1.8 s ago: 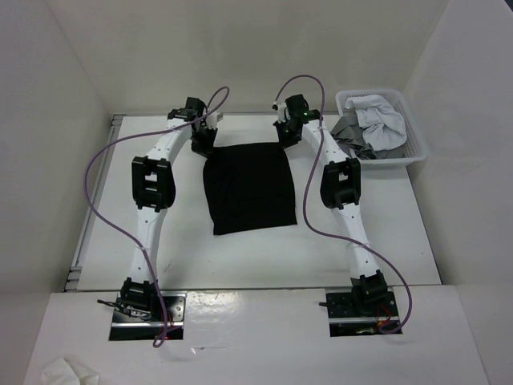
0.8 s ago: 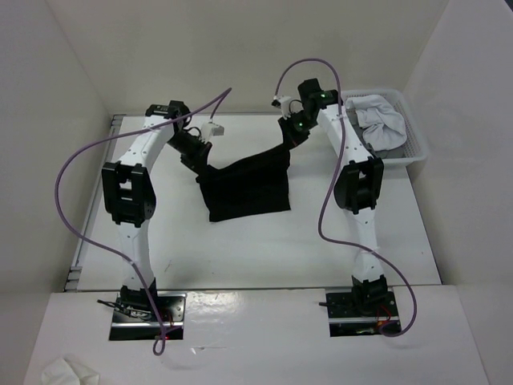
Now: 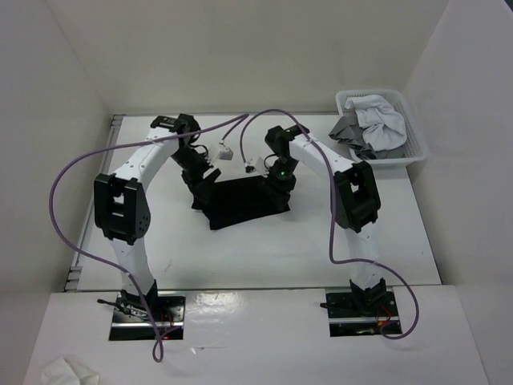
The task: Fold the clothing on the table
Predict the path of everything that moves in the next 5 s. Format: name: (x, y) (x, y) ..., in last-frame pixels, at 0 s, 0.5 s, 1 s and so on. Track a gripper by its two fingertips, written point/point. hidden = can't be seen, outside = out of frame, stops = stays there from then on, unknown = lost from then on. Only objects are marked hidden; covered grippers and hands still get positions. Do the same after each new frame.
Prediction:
black garment: (241, 201) (241, 201) (241, 201) (241, 201) (241, 201) (241, 208) (240, 222) stops
robot's left gripper: (201, 190)/(208, 202) (155, 162)/(169, 168) (135, 171)/(159, 174) (130, 174)/(155, 176) (133, 175)/(158, 177) (133, 177)/(158, 179) (134, 178)/(159, 180) stops
robot's right gripper: (280, 209)/(284, 200) (269, 199)/(275, 184) (232, 199)/(238, 183) (230, 199)/(236, 183) (237, 209)/(242, 193) (240, 216)/(244, 200) (240, 235)/(240, 218) (242, 268)/(236, 249) (234, 222)/(237, 204) (234, 228)/(237, 212) (235, 232)/(238, 216)

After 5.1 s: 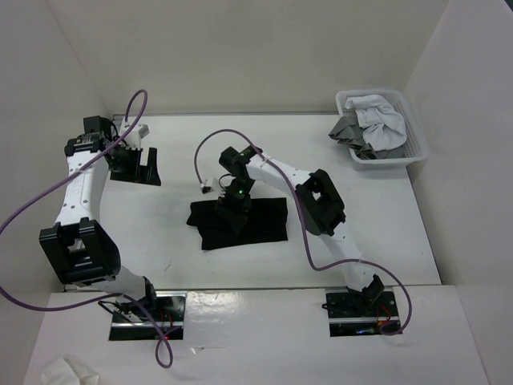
black garment: (240, 222) (238, 236) (230, 255) (230, 256) (230, 256) (230, 256) (230, 256) (230, 256) (230, 255) (235, 212) (236, 184)
robot's left gripper: (136, 180)/(160, 183) (137, 181)/(160, 183) (140, 183)/(162, 186) (143, 185)/(165, 188) (138, 185)/(161, 188) (138, 184)/(161, 187) (136, 183)/(159, 187) (134, 185)/(158, 189) (133, 185)/(158, 189) (132, 184)/(156, 189) (146, 185)/(168, 191)
robot's right gripper: (236, 233)/(238, 217) (239, 247)/(238, 232) (233, 271)/(223, 251) (242, 285)/(234, 267) (241, 240)/(246, 223) (236, 252)/(238, 235) (236, 248)/(238, 230) (234, 240)/(236, 228) (234, 240)/(234, 240) (240, 194)/(240, 194) (243, 170)/(243, 170)

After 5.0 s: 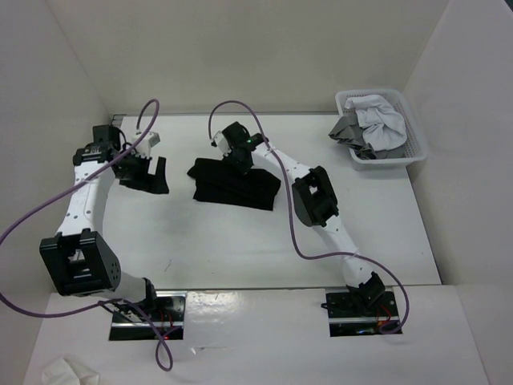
robot's left gripper: (146, 185)/(169, 191) (172, 170)/(188, 176) (185, 159)/(198, 164) (199, 167)/(214, 175) (204, 171)/(211, 175) (201, 177)/(203, 178) (194, 209)/(196, 213) (185, 180)/(197, 191) (194, 163)/(206, 171) (200, 161)/(211, 168) (201, 168)/(210, 174)
robot's right gripper: (243, 170)/(243, 170) (243, 175)/(243, 175) (248, 181)/(248, 181) stops

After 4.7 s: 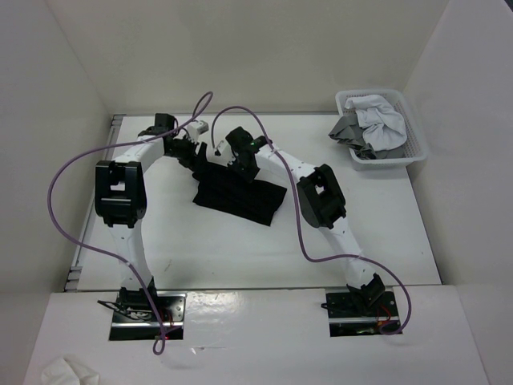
black garment: (240, 192) (240, 192) (241, 193) (242, 197) (244, 203) (249, 205) (249, 197) (249, 192) stops
robot's left gripper: (201, 164)/(210, 170) (204, 174)/(209, 177) (209, 180)/(209, 181) (201, 191)/(202, 192) (197, 204)/(198, 205) (226, 223)/(226, 230) (203, 181)/(215, 197) (150, 166)/(173, 170) (118, 183)/(143, 179) (117, 187)/(142, 184) (118, 189)/(143, 186)
robot's right gripper: (250, 180)/(250, 180) (250, 180)/(250, 180) (250, 180)/(250, 180) (249, 183)/(249, 183) (251, 190)/(251, 190) (256, 187)/(256, 187) (252, 184)/(266, 165) (253, 166)/(270, 149) (236, 220)/(243, 198) (229, 199)/(236, 181) (236, 198)/(239, 190)

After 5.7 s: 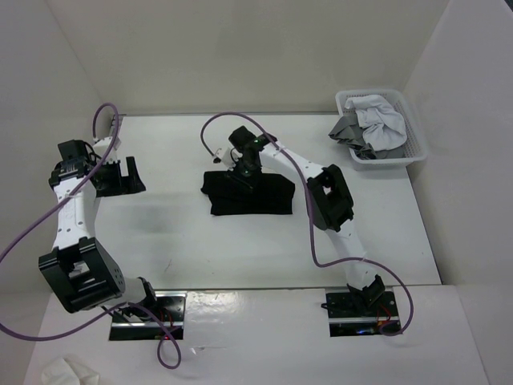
black garment: (249, 192) (249, 192) (249, 192) (248, 193) (244, 204) (244, 205) (244, 204) (245, 201) (249, 196) (254, 191) (258, 186)
robot's right gripper: (245, 194)/(249, 187) (247, 196)/(250, 190) (249, 192)/(249, 192) (248, 191)/(248, 191) (238, 232)/(237, 224) (254, 212)/(259, 200) (277, 206)/(286, 196) (279, 197)/(289, 187) (278, 184)/(290, 175) (285, 174)/(299, 166) (292, 174)/(292, 174)

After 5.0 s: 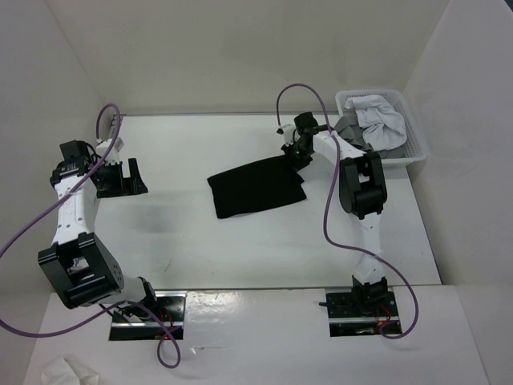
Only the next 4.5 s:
black garment: (258, 186) (265, 181) (251, 197) (237, 212) (224, 224) stops
robot's left gripper: (122, 192)/(147, 190) (122, 193)/(147, 191) (121, 194)/(146, 193) (118, 194)/(144, 193) (118, 194)/(143, 193) (117, 194)/(143, 194) (110, 191)/(138, 191) (108, 197)/(137, 195) stops
robot's right gripper: (292, 174)/(292, 174) (295, 161)/(295, 161) (260, 152)/(260, 152) (235, 177)/(236, 175) (219, 263)/(219, 244) (229, 207)/(235, 188) (238, 239)/(245, 217) (256, 204)/(272, 186) (344, 163)/(372, 163) (380, 179)/(410, 187)

